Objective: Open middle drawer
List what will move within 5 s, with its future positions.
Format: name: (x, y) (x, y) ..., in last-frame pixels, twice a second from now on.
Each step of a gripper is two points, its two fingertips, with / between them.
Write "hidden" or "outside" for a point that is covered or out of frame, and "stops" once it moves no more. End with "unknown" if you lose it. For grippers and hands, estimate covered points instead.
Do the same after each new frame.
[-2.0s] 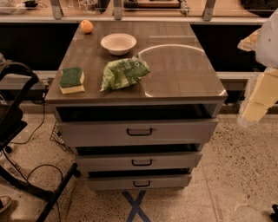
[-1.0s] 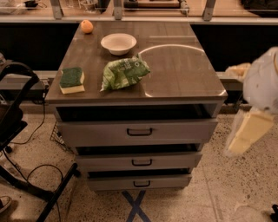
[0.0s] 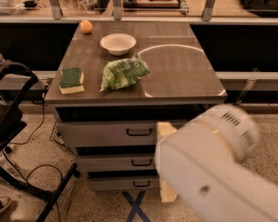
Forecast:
robot gripper: (162, 124)/(167, 200) (156, 133)/(161, 207) (150, 143)/(156, 213) (145, 153)/(150, 218) (142, 163)/(145, 220) (144, 166)/(144, 218) (144, 165)/(145, 214) (145, 161)/(146, 209) (144, 159)/(146, 206) (142, 156)/(147, 202) (141, 154)/(146, 197)

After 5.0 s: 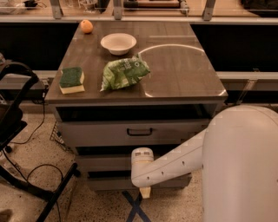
grey drawer with black handle: (139, 159) (139, 161) (139, 164) (139, 165) stops
robot gripper: (141, 154)/(146, 197) (142, 165)/(144, 180) (143, 173)/(144, 177) (144, 174)/(144, 178) (148, 178)/(148, 183) (157, 174)/(157, 178) (178, 164)/(179, 168) (185, 156)/(186, 161) (186, 154)/(188, 159) (183, 154)/(184, 159) (178, 155)/(179, 160)

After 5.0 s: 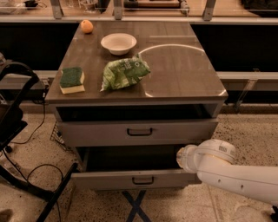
grey drawer with black handle: (139, 167) (139, 167) (139, 167) (139, 167) (139, 167) (139, 177) (140, 182) stops
robot gripper: (178, 155)/(179, 160) (171, 158)/(172, 163) (167, 160)/(167, 165) (165, 161)/(166, 166) (168, 163)/(169, 167) (178, 183)/(180, 187) (185, 193)/(187, 197) (180, 188)/(182, 192) (175, 189)/(177, 194) (171, 191)/(173, 197) (170, 193)/(172, 198)

